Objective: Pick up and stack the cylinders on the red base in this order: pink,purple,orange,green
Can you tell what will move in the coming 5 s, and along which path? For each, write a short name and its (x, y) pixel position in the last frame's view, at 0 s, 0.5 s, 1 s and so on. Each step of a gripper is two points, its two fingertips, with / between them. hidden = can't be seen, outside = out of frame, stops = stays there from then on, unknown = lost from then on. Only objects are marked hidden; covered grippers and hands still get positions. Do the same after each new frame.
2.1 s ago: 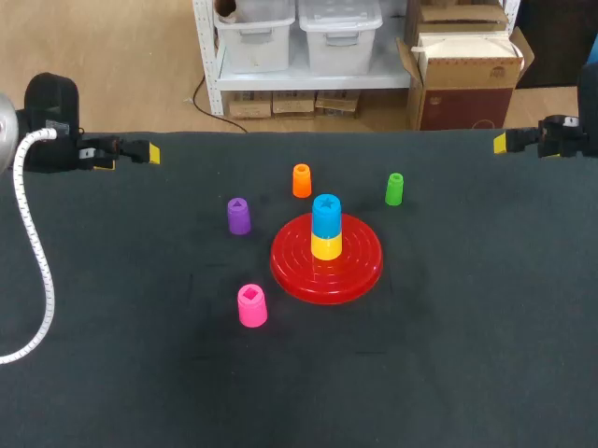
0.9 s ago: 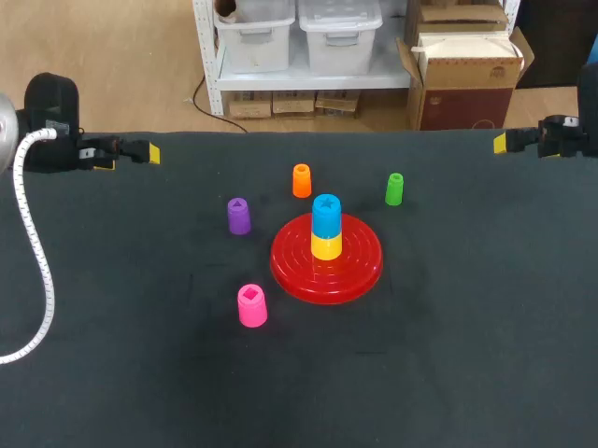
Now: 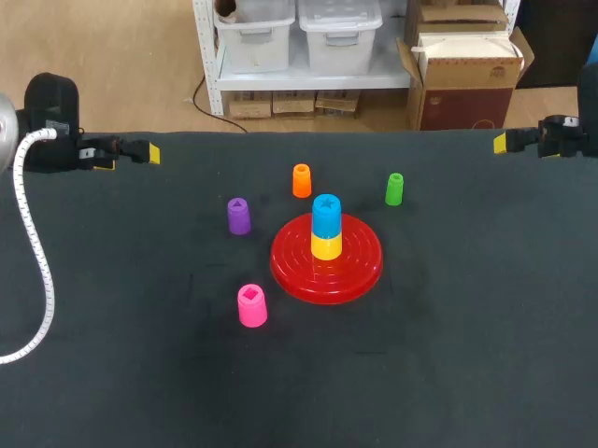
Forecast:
robot's left gripper: (112, 163)/(154, 157) (112, 163)/(154, 157) (114, 162)/(156, 157) (115, 162)/(160, 152) (116, 154)/(161, 159) (125, 147)/(153, 169) (135, 158)/(143, 177) (149, 159)/(155, 189) stops
robot's right gripper: (497, 148)/(539, 151) (497, 148)/(539, 151) (497, 148)/(539, 151) (497, 148)/(539, 151) (497, 148)/(539, 151) (497, 148)/(539, 151) (497, 148)/(539, 151) (497, 148)/(539, 151) (497, 148)/(539, 151) (497, 148)/(539, 151) (424, 144)/(464, 134)

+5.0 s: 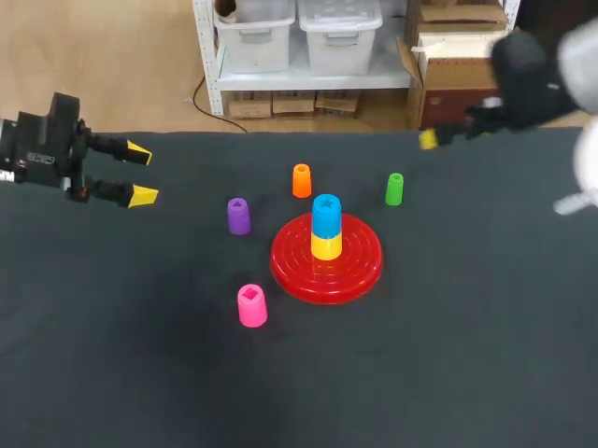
robot's right gripper: (424, 144)/(464, 134) (328, 172)/(357, 148) (297, 204)/(309, 173) (318, 193)/(313, 163) (290, 198)/(282, 172) (246, 224)/(250, 188) (239, 254)/(245, 219) (248, 273)/(255, 232) (253, 287)/(256, 239) (243, 314)/(241, 260) (254, 316)/(252, 263)

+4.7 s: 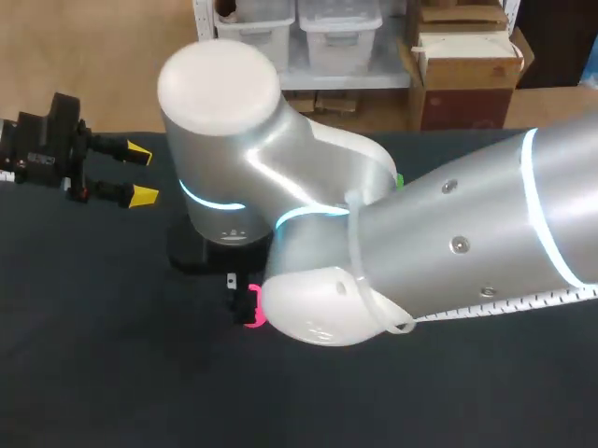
pink cylinder: (252, 306) (252, 305) (251, 304) (251, 305) (252, 307) (253, 288) (289, 226) (321, 193) (328, 191) (326, 187) (325, 196)
robot's right gripper: (246, 316)/(245, 262) (255, 317)/(252, 264) (247, 307)/(245, 274) (247, 305)/(247, 283) (249, 311)/(249, 287) (251, 300)/(250, 277) (280, 224)/(278, 203) (323, 189)/(321, 170) (324, 190)/(324, 172) (322, 184)/(322, 168) (318, 195)/(319, 178)

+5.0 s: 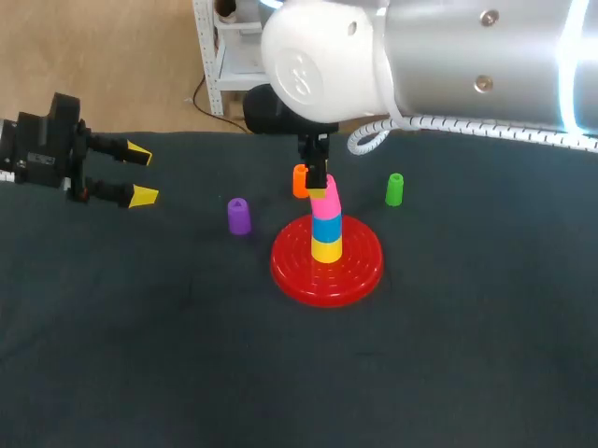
purple cylinder: (239, 217) (239, 217) (239, 217) (239, 217) (239, 217) (239, 217) (239, 217) (239, 217) (239, 217) (237, 211) (237, 182)
robot's right gripper: (318, 195)/(319, 178) (322, 205)/(325, 188) (320, 207)/(324, 173) (308, 154)/(310, 111) (276, 148)/(278, 110) (245, 182)/(242, 145) (246, 204)/(245, 167) (237, 217)/(235, 179) (238, 213)/(238, 187) (238, 212)/(238, 197) (229, 175)/(228, 161)

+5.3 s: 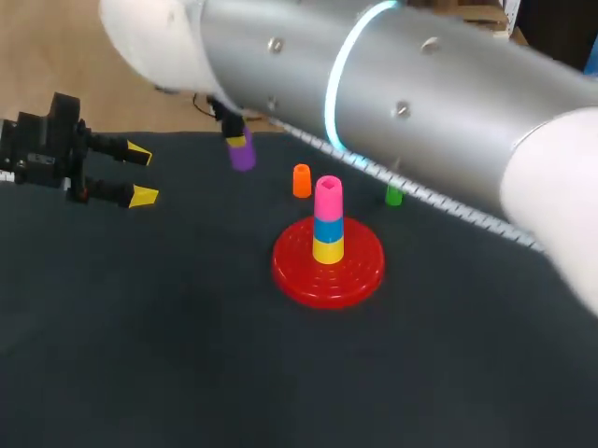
purple cylinder: (241, 149) (280, 163) (312, 175) (321, 173) (331, 171) (328, 173) (330, 172) (326, 174) stops
robot's right gripper: (239, 142)/(238, 128) (276, 157)/(279, 142) (316, 161)/(320, 145) (321, 165)/(324, 149) (335, 162)/(337, 147) (326, 165)/(328, 151) (328, 166)/(330, 153) (324, 165)/(326, 151) (315, 177)/(318, 162) (317, 170)/(327, 130) (309, 143)/(325, 103)

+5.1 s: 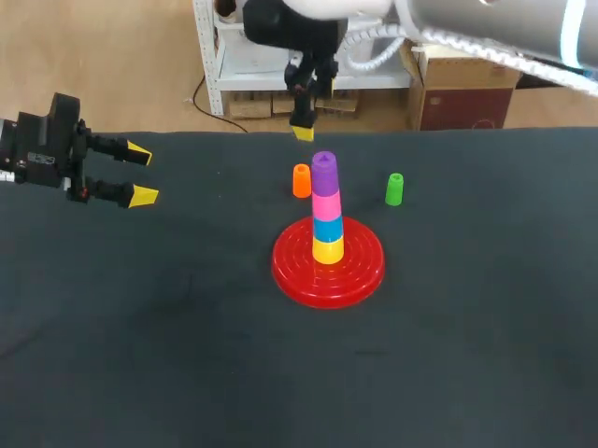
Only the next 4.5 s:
robot's right gripper: (306, 136)/(323, 97) (291, 136)/(313, 104) (282, 175)/(312, 146) (295, 183)/(324, 157) (294, 187)/(320, 160) (290, 185)/(313, 156) (289, 184)/(313, 156) (289, 178)/(314, 150) (288, 183)/(316, 156) (288, 186)/(315, 159)

